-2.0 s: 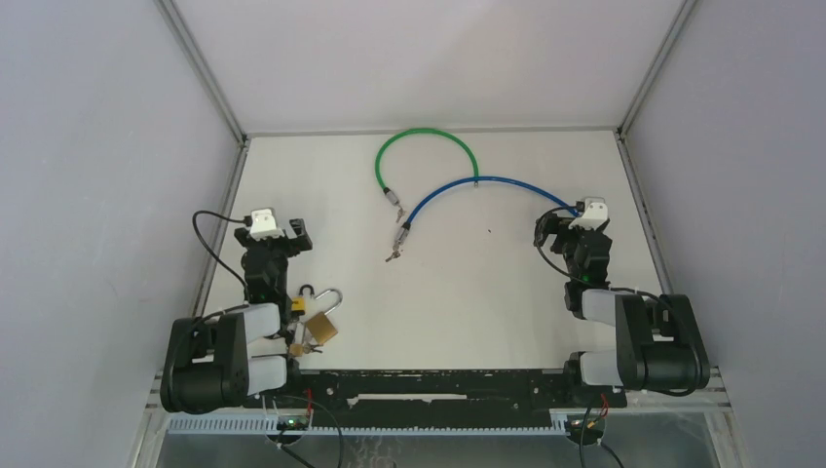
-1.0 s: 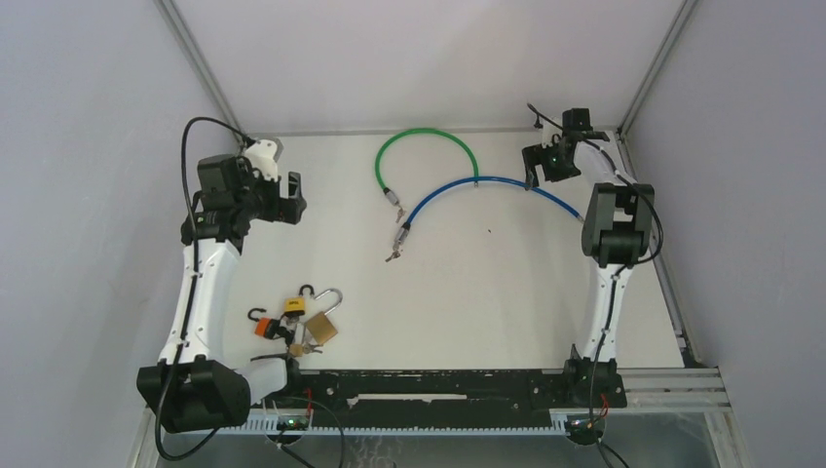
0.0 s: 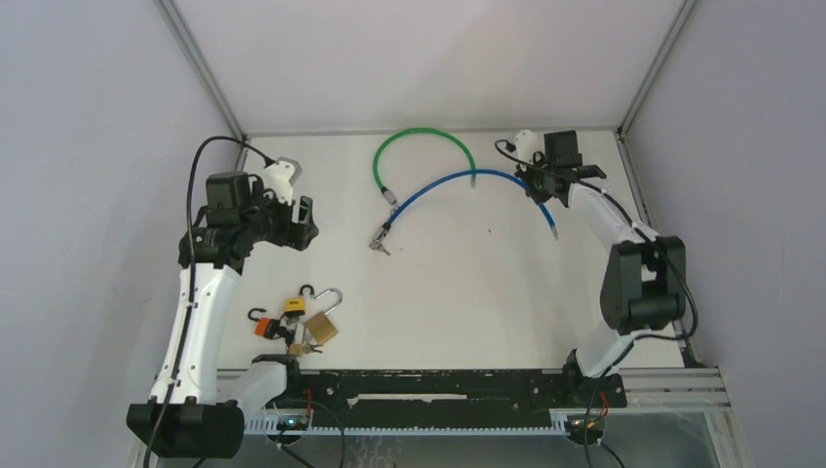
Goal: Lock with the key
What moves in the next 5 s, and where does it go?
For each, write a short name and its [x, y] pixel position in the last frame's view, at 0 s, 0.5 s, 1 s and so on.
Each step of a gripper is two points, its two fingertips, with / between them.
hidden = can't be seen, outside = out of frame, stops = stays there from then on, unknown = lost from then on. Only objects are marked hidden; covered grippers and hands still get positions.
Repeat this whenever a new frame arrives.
blue cable lock: [466, 198] [439, 215] [419, 261] [416, 265] [418, 259] [415, 255] [409, 252] [418, 251] [427, 250] [433, 243] [427, 237]
silver keys on a ring: [379, 247] [358, 263] [320, 287] [313, 284] [313, 266] hidden hidden hidden [376, 346] [414, 333] [401, 318]
robot's left gripper: [289, 219]/[317, 230] [313, 239]/[339, 265] [332, 228]/[357, 252] [321, 265]/[345, 283] [326, 281]/[327, 282] [318, 247]/[322, 251] [325, 259]/[330, 264] [336, 247]/[357, 280] [384, 272]/[394, 316] [374, 254]/[392, 293] [369, 250]/[386, 269]
robot's right gripper: [532, 191]/[532, 191] [488, 194]/[488, 194] [457, 216]/[457, 216] [459, 240]/[474, 229] [451, 258]/[476, 239] [439, 260]/[461, 241] [454, 245]/[454, 245] [482, 206]/[482, 206] [469, 192]/[469, 192] [477, 175]/[477, 175] [468, 179]/[468, 179]

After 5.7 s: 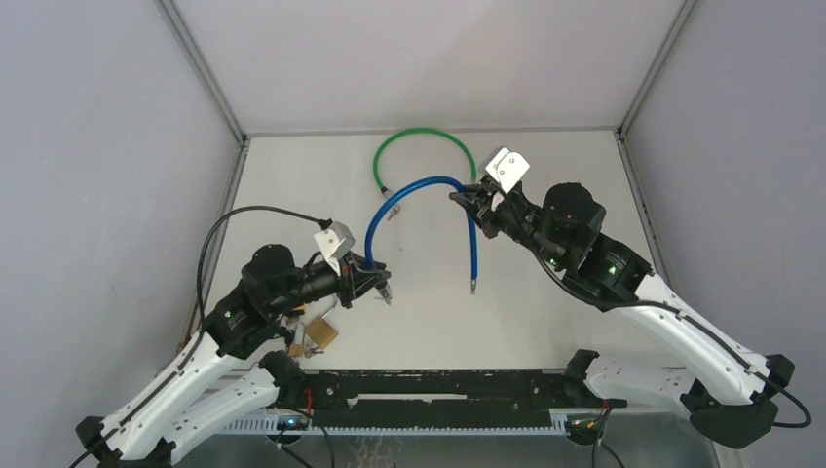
blue cable lock: [419, 230] [417, 244] [418, 242] [416, 232] [395, 232] [383, 223] [379, 214] [374, 205] [370, 197] [359, 194] [331, 190]
silver keys on a ring: [383, 300] [401, 292] [395, 286] [398, 294] [399, 300] [401, 296] [399, 290] [395, 286] [386, 282] [380, 278] [371, 272]
robot's left gripper: [388, 269]/[389, 270] [384, 250]/[386, 252] [380, 246]/[381, 248] [377, 249]/[377, 251] [381, 267]/[381, 270] [373, 249]/[374, 252] [372, 241]/[373, 243] [370, 237]/[371, 240] [364, 228]/[365, 230] [357, 223]/[357, 225] [336, 217]/[337, 219]
robot's right gripper: [455, 191]/[458, 188] [462, 239]/[482, 212] [464, 275]/[474, 255] [473, 259]/[473, 259] [425, 243]/[425, 240] [395, 225]/[396, 221] [399, 223]/[400, 219] [391, 224]/[391, 220] [389, 216]/[390, 212] [375, 218]/[376, 214] [354, 245]/[356, 226]

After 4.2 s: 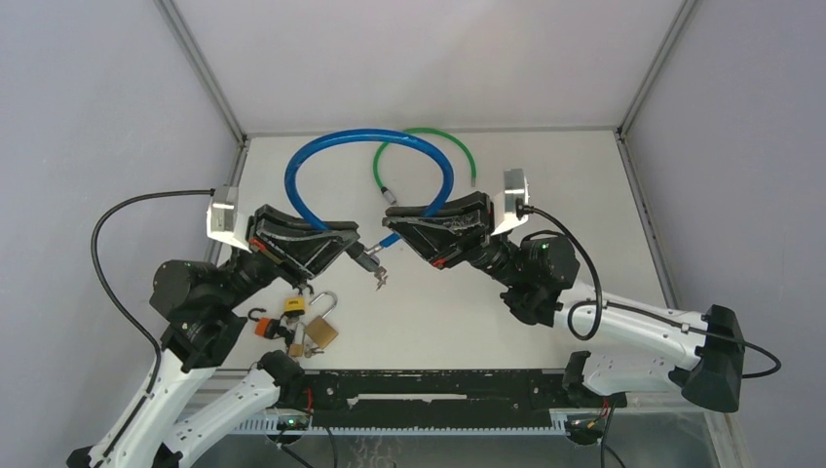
blue cable lock: [368, 195] [350, 193] [314, 187] [302, 187] [296, 187] [290, 187] [285, 204] [289, 208] [294, 202] [290, 198] [275, 192]
silver keys on a ring: [381, 278] [379, 278] [364, 266] hidden hidden hidden hidden [382, 265] [381, 265] [379, 262] [371, 253]
robot's left gripper: [360, 224]/[360, 226] [349, 220]/[350, 222] [324, 220]/[325, 222] [327, 223]/[328, 226] [327, 226]/[327, 228] [331, 228]/[334, 241] [343, 242]/[344, 243] [345, 239]/[346, 244] [347, 240]/[348, 244] [346, 238]/[348, 243] [342, 234]/[343, 238]
robot's right gripper: [386, 216]/[387, 212] [367, 217]/[368, 213] [350, 271]/[352, 234] [347, 280]/[344, 231] [339, 270]/[338, 256] [343, 269]/[343, 256] [348, 267]/[348, 254] [367, 284]/[365, 230] [360, 232]/[362, 205] [348, 220]/[348, 220] [341, 216]/[341, 216]

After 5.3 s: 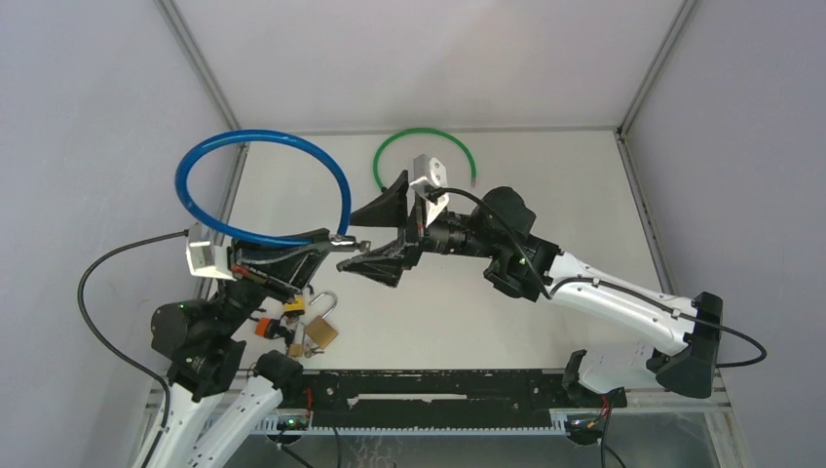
blue cable lock: [265, 190] [253, 202] [252, 198] [254, 195] [255, 194] [257, 196] [263, 216] [262, 223] [259, 223] [254, 218] [249, 206]
silver keys on a ring: [364, 246] [360, 251] [360, 250] [356, 244] [354, 242] [355, 246] [363, 258] [364, 263] [362, 264] stops
robot's left gripper: [330, 231]/[332, 235] [322, 233]/[324, 238] [320, 231]/[323, 235] [322, 230]/[324, 235] [323, 230]/[325, 234] [323, 234]/[326, 239] [328, 242]/[330, 248] stops
robot's right gripper: [341, 257]/[345, 215] [375, 288]/[384, 234] [356, 266]/[366, 233] [349, 249]/[353, 236] [352, 246]/[355, 237] [353, 246]/[353, 246] [356, 284]/[362, 232] [371, 267]/[376, 227] [360, 263]/[360, 251] [356, 259]/[356, 259] [357, 260]/[357, 260]

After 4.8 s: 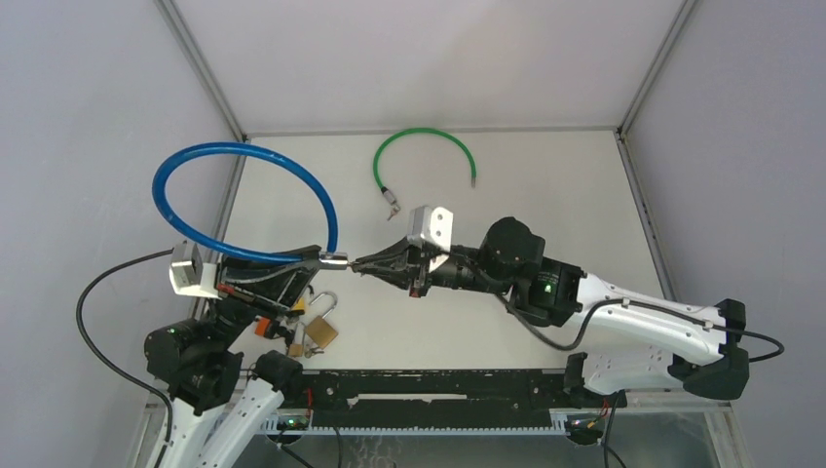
blue cable lock: [248, 204] [252, 208] [260, 205] [269, 206] [278, 210] [285, 216] [289, 219] [290, 219] [292, 217] [302, 218] [296, 222]
silver keys on a ring: [354, 264] [359, 259] [361, 263] [364, 263] [369, 265] [374, 272] [372, 269] [373, 270] [370, 266] [387, 271] [423, 264]
robot's left gripper: [320, 246]/[321, 251] [324, 244]/[325, 249] [326, 244]/[327, 249] [330, 241]/[332, 245] [338, 246]/[340, 251] stops
robot's right gripper: [355, 264]/[355, 264] [358, 259]/[358, 259] [361, 259]/[361, 259] [388, 262]/[404, 204] [334, 233]/[335, 223] [341, 227]/[341, 225] [382, 276]/[381, 226] [370, 278]/[369, 257] [365, 267]/[365, 267] [383, 267]/[383, 267] [434, 240]/[434, 240]

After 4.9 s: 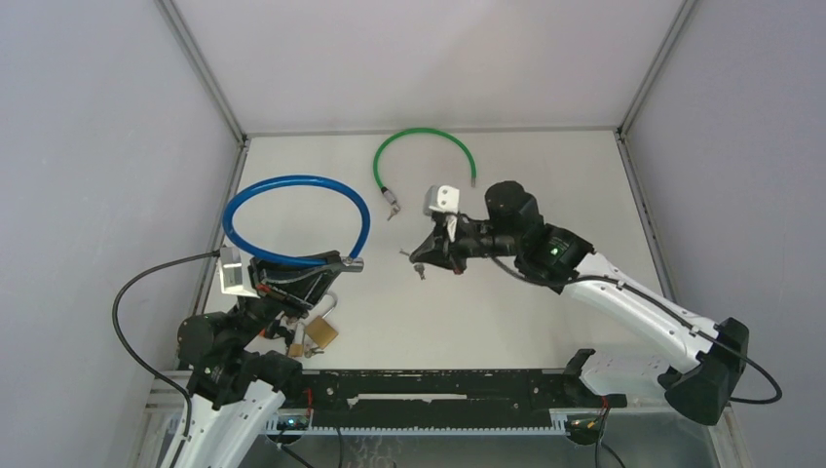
blue cable lock: [297, 222] [291, 221] [285, 220] [300, 217] [361, 209] [422, 201] [494, 226] [538, 261] stops
silver keys on a ring: [414, 264] [464, 265] [513, 266] [547, 266] stops
robot's left gripper: [340, 253]/[343, 258] [333, 250]/[336, 254] [330, 251]/[333, 256] [330, 252]/[333, 256] [340, 257]/[342, 261] [334, 249]/[348, 269] [314, 242]/[335, 255] [312, 242]/[333, 253] [300, 238]/[321, 240] stops
robot's right gripper: [413, 254]/[413, 254] [520, 248]/[520, 248] [550, 259]/[551, 259] [531, 223]/[552, 228] [374, 229]/[385, 179] [352, 196]/[354, 192] [525, 243]/[527, 244] [557, 253]/[577, 262] [506, 164]/[532, 165] [463, 176]/[483, 175] [474, 182]/[476, 182]

